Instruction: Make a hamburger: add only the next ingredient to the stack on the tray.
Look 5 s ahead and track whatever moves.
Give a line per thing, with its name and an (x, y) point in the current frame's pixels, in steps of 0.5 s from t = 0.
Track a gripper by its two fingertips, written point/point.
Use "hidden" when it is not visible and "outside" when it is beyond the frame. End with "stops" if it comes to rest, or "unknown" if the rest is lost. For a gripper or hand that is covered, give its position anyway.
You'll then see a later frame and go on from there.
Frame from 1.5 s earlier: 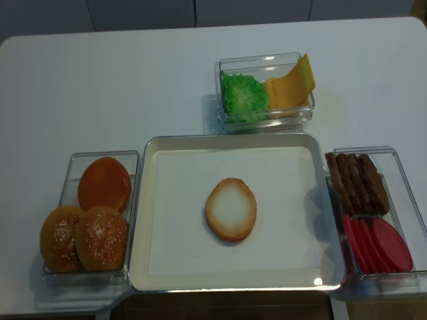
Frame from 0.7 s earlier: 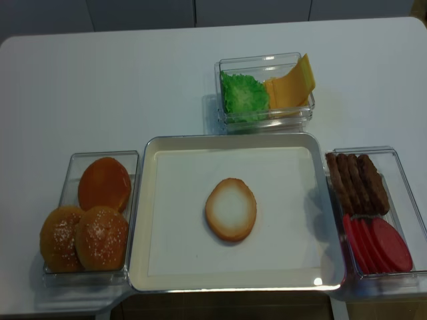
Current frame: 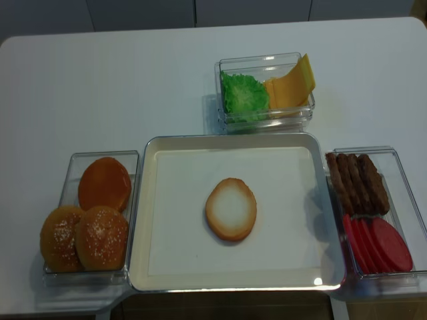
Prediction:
black robot gripper: outside outside outside outside (378, 232)/(426, 224) (352, 245)/(404, 228) (344, 246)/(392, 228) (344, 242)/(385, 227) (345, 241)/(379, 228) (348, 240)/(371, 232) (352, 226)/(361, 223)

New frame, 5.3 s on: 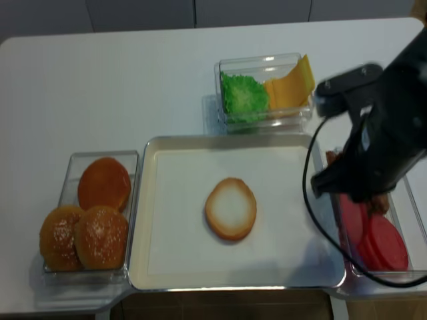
red tomato slice: (352, 216) (316, 202) (280, 188) (255, 183) (247, 189) (250, 190) (247, 193) (244, 196) (239, 201) (234, 207) (232, 210)
black robot gripper: (354, 202)/(364, 199) (315, 189)/(324, 186) (276, 176)/(284, 173) (248, 173)/(257, 169) (240, 178)/(249, 175) (241, 181)/(253, 176) (233, 188)/(258, 177) (226, 195)/(264, 177) (276, 172)/(315, 160) (329, 147)/(367, 143) (361, 132)/(399, 132)

